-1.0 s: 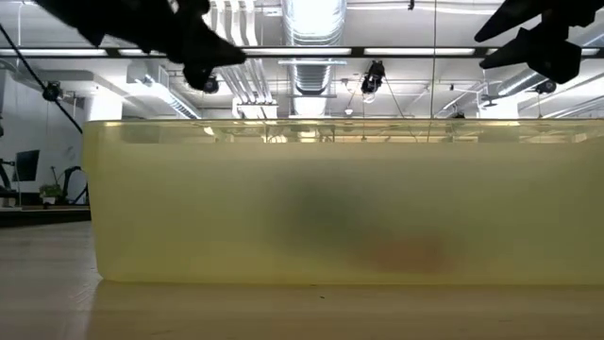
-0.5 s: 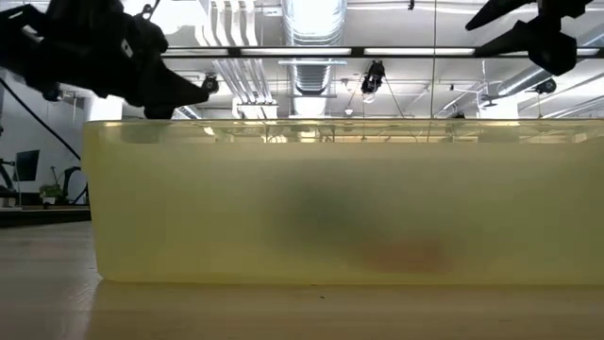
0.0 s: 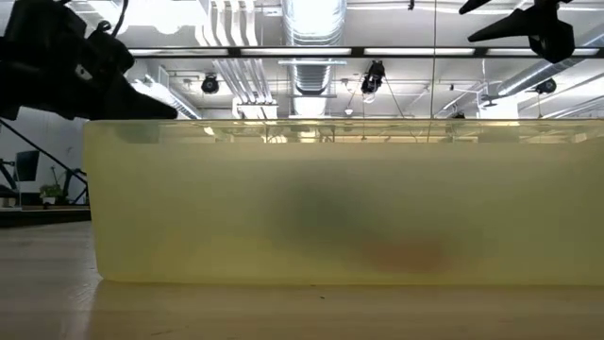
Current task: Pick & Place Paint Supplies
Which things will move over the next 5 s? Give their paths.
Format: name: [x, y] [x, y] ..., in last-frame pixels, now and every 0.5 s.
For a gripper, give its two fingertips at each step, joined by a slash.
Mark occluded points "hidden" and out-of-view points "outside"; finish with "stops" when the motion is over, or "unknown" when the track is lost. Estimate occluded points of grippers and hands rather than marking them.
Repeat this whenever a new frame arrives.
robot's left gripper: [177, 113]/[177, 113] [155, 119]/[155, 119] [152, 113]/[151, 112] [153, 118]/[151, 116] stops
robot's right gripper: [460, 14]/[468, 39] [459, 15]/[467, 39] [457, 17]/[466, 41] outside/[406, 5] outside/[352, 20] [442, 23]/[431, 48] [477, 53]/[462, 74] [494, 61]/[476, 76] stops

